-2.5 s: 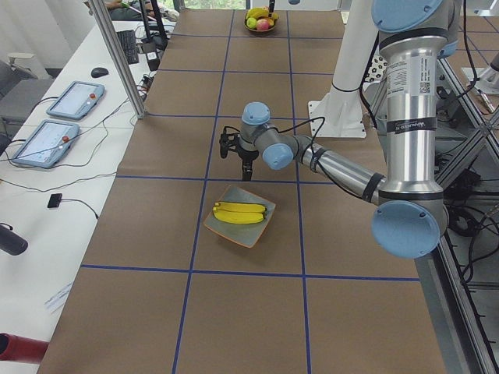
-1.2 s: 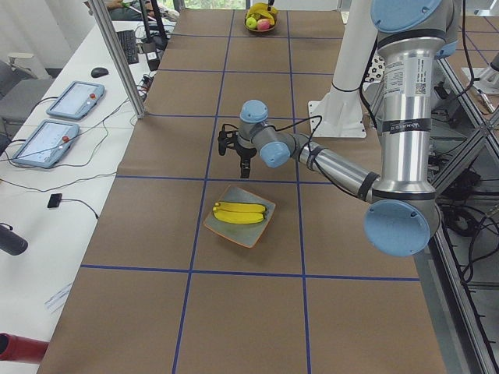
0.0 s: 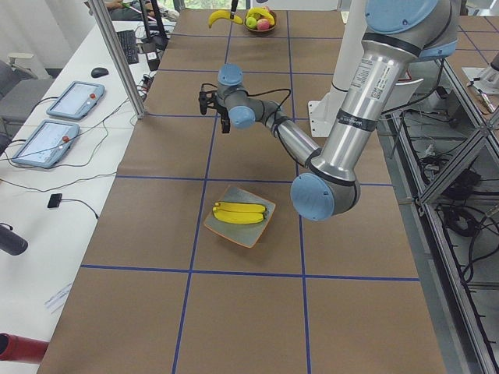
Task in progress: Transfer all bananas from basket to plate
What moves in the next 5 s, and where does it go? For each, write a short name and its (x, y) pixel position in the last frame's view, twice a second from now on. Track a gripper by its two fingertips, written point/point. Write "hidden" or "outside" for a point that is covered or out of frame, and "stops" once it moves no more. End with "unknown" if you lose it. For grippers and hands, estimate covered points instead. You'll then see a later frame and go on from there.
large yellow banana: (225, 17) (228, 40) (231, 62) (234, 79) (235, 79) (236, 79) (237, 80) (234, 93) (224, 121) (220, 151) (220, 182)
robot's left gripper: (224, 132)/(223, 114) (222, 110)/(220, 92) (225, 95)/(223, 76) (229, 86)/(227, 66) (233, 86)/(232, 66) (235, 85)/(233, 67) (235, 81)/(234, 73) (235, 83)/(233, 74) (225, 107)/(224, 98) (218, 163)/(218, 153) (217, 194)/(218, 184)
robot's right gripper: (233, 21)/(233, 20) (227, 45)/(228, 45) (237, 66)/(237, 67) (247, 79)/(247, 80) (249, 81)/(249, 82) (249, 80)/(248, 81) (249, 80)/(248, 81) (250, 70)/(248, 74) (245, 64)/(245, 66) stops

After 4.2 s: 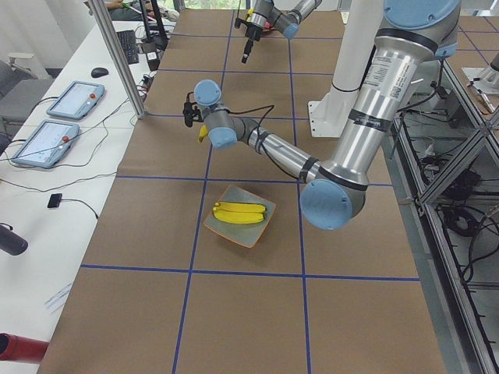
large yellow banana: (220, 134) (220, 165) (221, 195) (227, 206) (233, 217) (237, 224) (238, 226) (240, 226) (244, 224) stops
robot's left gripper: (218, 132)/(218, 123) (218, 182)/(218, 172) (216, 197)/(218, 189) (220, 214)/(223, 206) (229, 222)/(232, 215) (234, 229)/(236, 221) (234, 230)/(237, 223) (234, 232)/(237, 223) (231, 230)/(237, 214) (230, 204)/(237, 187) (233, 178)/(238, 161)
robot's right gripper: (244, 64)/(244, 64) (242, 63)/(243, 64) (241, 64)/(242, 64) (241, 66)/(242, 66) (241, 67)/(242, 66) (241, 67)/(242, 66) (241, 67)/(242, 66) (241, 67)/(242, 66) (241, 67)/(242, 66) (242, 64)/(243, 63) (239, 46)/(241, 44)

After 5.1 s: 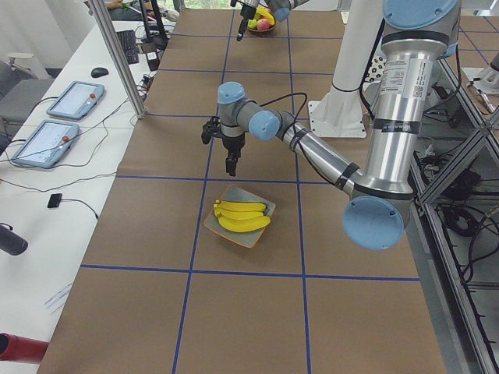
slim greenish-yellow banana: (262, 15) (262, 15) (262, 15) (262, 15) (262, 15) (262, 15) (262, 15) (262, 15) (258, 11) (254, 7) (247, 7)
robot's right gripper: (239, 43)/(241, 42) (242, 26)/(244, 21) (251, 14)/(253, 8) (266, 12)/(267, 6) (270, 15)/(271, 9) (268, 16)/(270, 10) (266, 17)/(267, 10) (265, 17)/(266, 12) (262, 15)/(263, 12) (260, 10)/(260, 8) (257, 5)/(257, 3)

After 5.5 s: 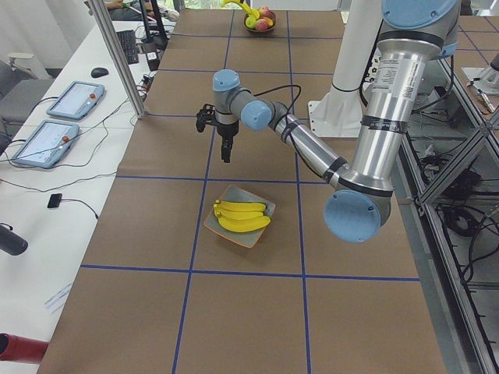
slim greenish-yellow banana: (240, 6) (222, 14) (212, 33) (214, 54) (223, 71) (225, 72) (226, 72) (227, 72) (228, 72) (228, 71) (228, 80)
robot's left gripper: (227, 162)/(230, 145) (216, 141)/(218, 124) (214, 126)/(214, 108) (220, 109)/(220, 91) (224, 89)/(224, 71) (220, 77)/(220, 60) (217, 76)/(218, 60) (217, 77)/(217, 60) (221, 74)/(221, 64) (224, 72)/(223, 66) (223, 77)/(222, 70)
robot's right gripper: (243, 6)/(243, 5) (224, 13)/(225, 14) (217, 30)/(218, 31) (222, 58)/(223, 59) (228, 70)/(230, 71) (231, 72)/(232, 73) (232, 70)/(233, 71) (232, 69)/(234, 70) (232, 69)/(233, 70) (231, 68)/(233, 70) (234, 59)/(238, 63)

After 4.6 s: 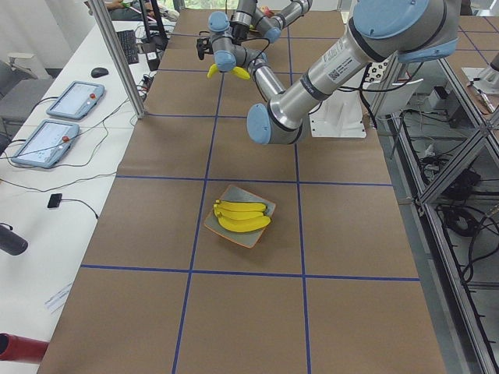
slim greenish-yellow banana: (228, 71) (228, 84) (231, 110) (235, 137) (239, 162) (242, 177) (244, 188) (245, 193) (245, 197) stops
robot's left gripper: (223, 72)/(223, 66) (223, 85)/(222, 78) (224, 114)/(225, 108) (230, 142)/(231, 138) (233, 167)/(234, 164) (237, 185)/(238, 182) (238, 192)/(239, 189) (236, 197)/(237, 194) (235, 197)/(238, 190) (233, 193)/(235, 186) (223, 168)/(228, 156)
robot's right gripper: (231, 66)/(234, 69) (235, 58)/(239, 62) (234, 57)/(237, 60) (232, 59)/(236, 62) (231, 60)/(235, 63) (231, 59)/(235, 62) (231, 59)/(235, 62) (232, 57)/(235, 61) (232, 56)/(236, 60) (231, 55)/(235, 58) (227, 39)/(230, 42)

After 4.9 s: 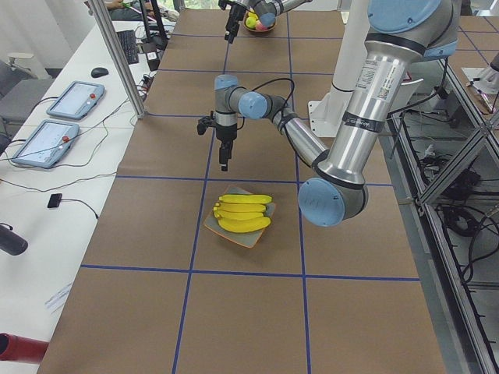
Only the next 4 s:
robot's left gripper: (225, 172)/(229, 161) (212, 163)/(220, 147) (198, 184)/(208, 164) (191, 213)/(202, 190) (197, 217)/(206, 193) (200, 216)/(208, 192) (204, 219)/(211, 195) stops
robot's right gripper: (227, 42)/(231, 45) (225, 25)/(228, 25) (225, 14)/(227, 10) (234, 5)/outside (242, 6)/outside (242, 8)/(240, 2) (240, 9)/(239, 3) stops

